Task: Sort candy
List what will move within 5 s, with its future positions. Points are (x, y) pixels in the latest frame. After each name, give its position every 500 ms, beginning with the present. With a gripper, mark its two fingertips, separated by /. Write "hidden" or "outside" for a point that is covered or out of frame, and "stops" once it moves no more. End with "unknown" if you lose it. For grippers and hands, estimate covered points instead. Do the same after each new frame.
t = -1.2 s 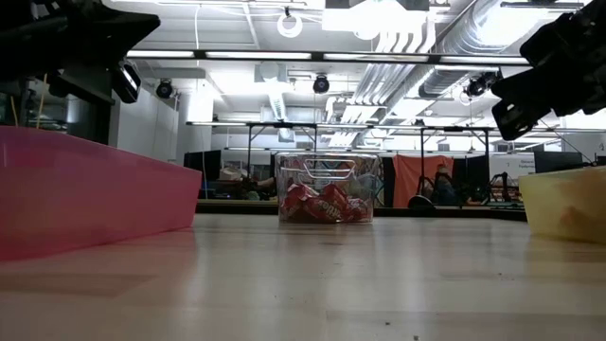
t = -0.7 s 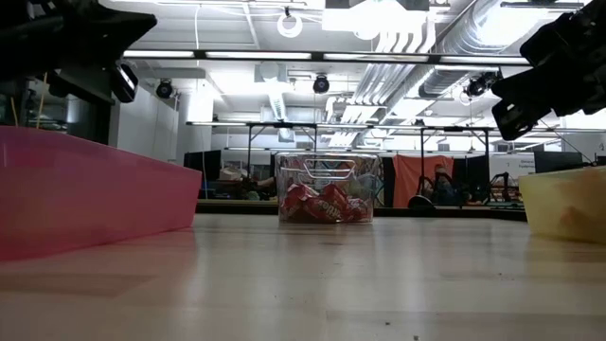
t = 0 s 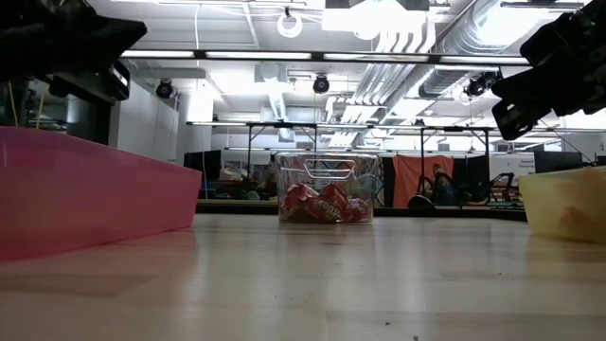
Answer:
robot's left gripper: (146, 28)/(145, 28) (149, 74)/(149, 74) stops
robot's right gripper: (490, 91)/(490, 91) (490, 91)/(490, 91) (490, 91)/(489, 91) (492, 83)/(492, 83) (488, 71)/(488, 71) (485, 76)/(485, 76) stops

